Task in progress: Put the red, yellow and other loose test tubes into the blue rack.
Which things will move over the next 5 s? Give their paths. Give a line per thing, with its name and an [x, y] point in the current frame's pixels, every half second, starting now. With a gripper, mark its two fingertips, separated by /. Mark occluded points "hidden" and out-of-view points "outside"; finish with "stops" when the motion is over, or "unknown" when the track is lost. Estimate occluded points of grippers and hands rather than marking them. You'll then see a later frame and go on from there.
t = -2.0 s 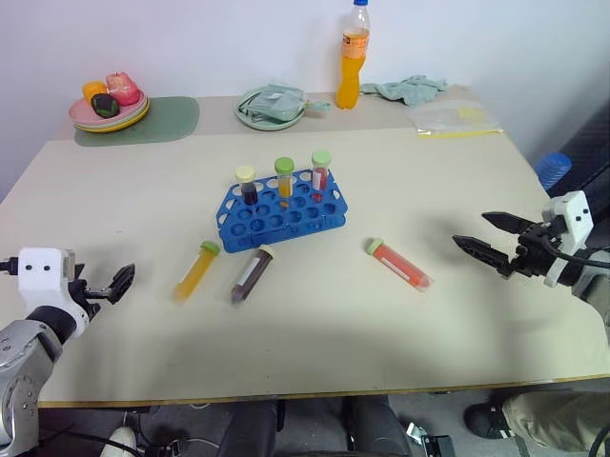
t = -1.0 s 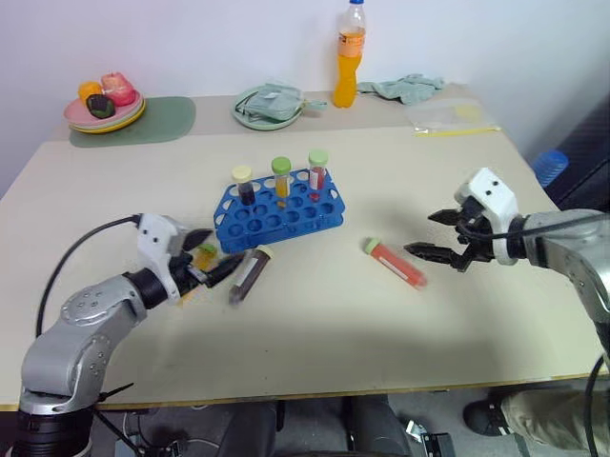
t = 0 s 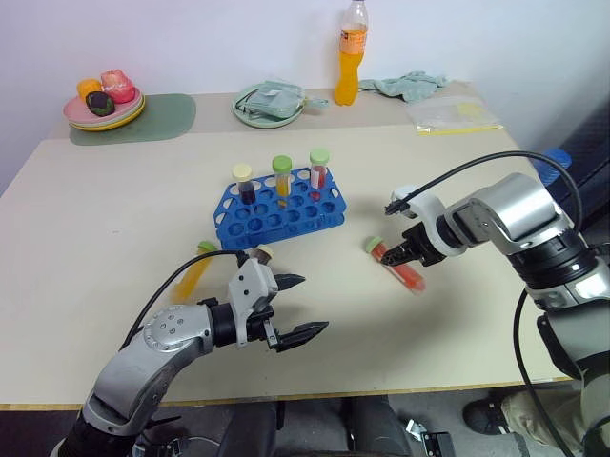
red test tube with green cap: [396, 264] [352, 184] [327, 177] [330, 176] [321, 179] [323, 197] [323, 197] [323, 197] [323, 197] [330, 198] [330, 198]
yellow test tube with green cap: [193, 272] [193, 272] hidden [188, 273] [188, 273] [188, 273] [188, 273] [173, 243] [158, 213] [162, 167] [266, 177]
left gripper: [306, 278]/[330, 323] [277, 249]/[306, 282] [250, 210]/[282, 239] [263, 223]/[295, 251] [259, 229]/[292, 255] [255, 226]/[289, 250] [162, 209]/[203, 225] [153, 203]/[185, 215] [144, 197]/[167, 206] [152, 172]/[173, 170] [257, 175]/[277, 180]
right gripper: [380, 262]/[393, 252] [340, 186]/[358, 174] [318, 171]/[338, 168] [320, 169]/[339, 166] [312, 172]/[330, 169] [301, 166]/[342, 151] [332, 189]/[367, 159] [324, 217]/[355, 182] [316, 244]/[343, 205] [315, 263]/[338, 224] [316, 260]/[341, 225]

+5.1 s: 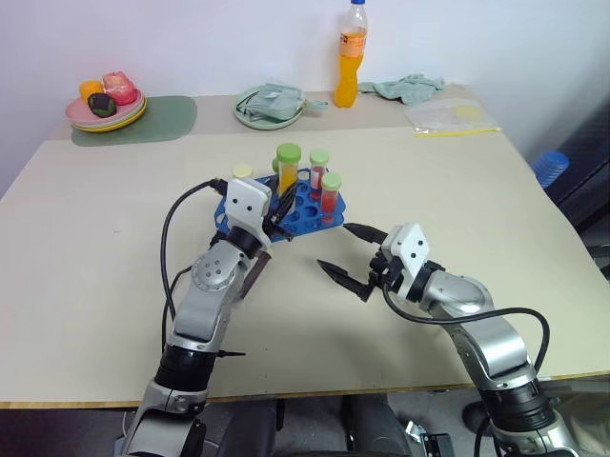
yellow test tube with green cap: [287, 179] [295, 189] [296, 195] [292, 207] [293, 207] [293, 207] [291, 207] [292, 207] [298, 207] stops
dark test tube with cream cap: [250, 274] [250, 274] [252, 274] [250, 274] [253, 276] [263, 282] [248, 268] [244, 222] [249, 188] [260, 200] [262, 204]
left gripper: [277, 175]/[297, 182] [285, 186]/[305, 191] [285, 184]/[308, 192] [259, 174]/[299, 193] [233, 235]/[266, 254] [257, 271]/[273, 281] [244, 257]/[259, 265] [236, 214]/[255, 221] [239, 179]/[259, 184] [250, 193]/[270, 197] [244, 195]/[268, 201]
right gripper: [316, 260]/[342, 225] [316, 259]/[343, 224] [316, 257]/[343, 223] [318, 258]/[344, 222] [326, 264]/[347, 223] [324, 271]/[344, 230] [322, 275]/[341, 233] [318, 274]/[337, 232] [313, 271]/[334, 230] stops

